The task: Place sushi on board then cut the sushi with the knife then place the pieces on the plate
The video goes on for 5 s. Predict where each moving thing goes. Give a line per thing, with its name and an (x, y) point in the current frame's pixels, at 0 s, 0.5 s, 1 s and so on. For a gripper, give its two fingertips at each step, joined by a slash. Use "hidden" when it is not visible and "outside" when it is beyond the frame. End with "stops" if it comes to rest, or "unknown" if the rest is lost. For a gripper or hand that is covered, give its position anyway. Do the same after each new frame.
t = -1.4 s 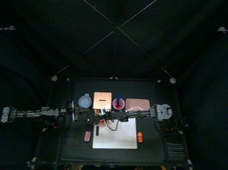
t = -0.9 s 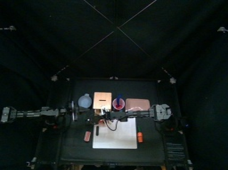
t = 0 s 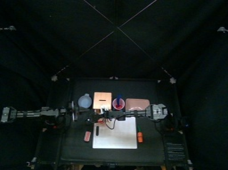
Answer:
dark green sushi roll: hidden hidden hidden hidden (123, 122) (119, 125) (117, 128) (116, 131) stops
robot's left gripper: (89, 110)/(89, 110) (89, 110)/(89, 110) (89, 108)/(89, 108) (89, 108)/(89, 108) (89, 108)/(89, 108) (88, 107)/(88, 107) (88, 106)/(88, 106) (88, 106)/(88, 106) (88, 106)/(88, 106) (88, 106)/(88, 106) (92, 116)/(92, 116)
robot's right gripper: (102, 118)/(100, 111) (101, 116)/(100, 110) (106, 113)/(105, 106) (117, 121)/(118, 114) (120, 126)/(121, 120) (117, 129)/(118, 122) (116, 134)/(117, 128) (115, 140)/(115, 132) (113, 140)/(114, 132) (120, 128)/(122, 120) (126, 116)/(129, 108)

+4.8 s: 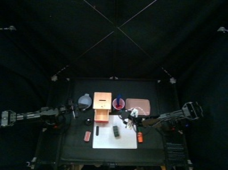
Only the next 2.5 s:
wooden drawer with red front: (102, 116) (102, 116) (102, 116) (102, 114) (102, 110) (102, 107)
robot's left gripper: (89, 109)/(89, 109) (98, 123)/(98, 123) (103, 126)/(103, 126) (106, 123)/(106, 123) (106, 116)/(106, 116) (109, 116)/(109, 116)
robot's right gripper: (124, 119)/(127, 111) (126, 114)/(129, 106) (126, 114)/(129, 107) (125, 115)/(128, 107) (125, 115)/(128, 108) (124, 112)/(127, 105)

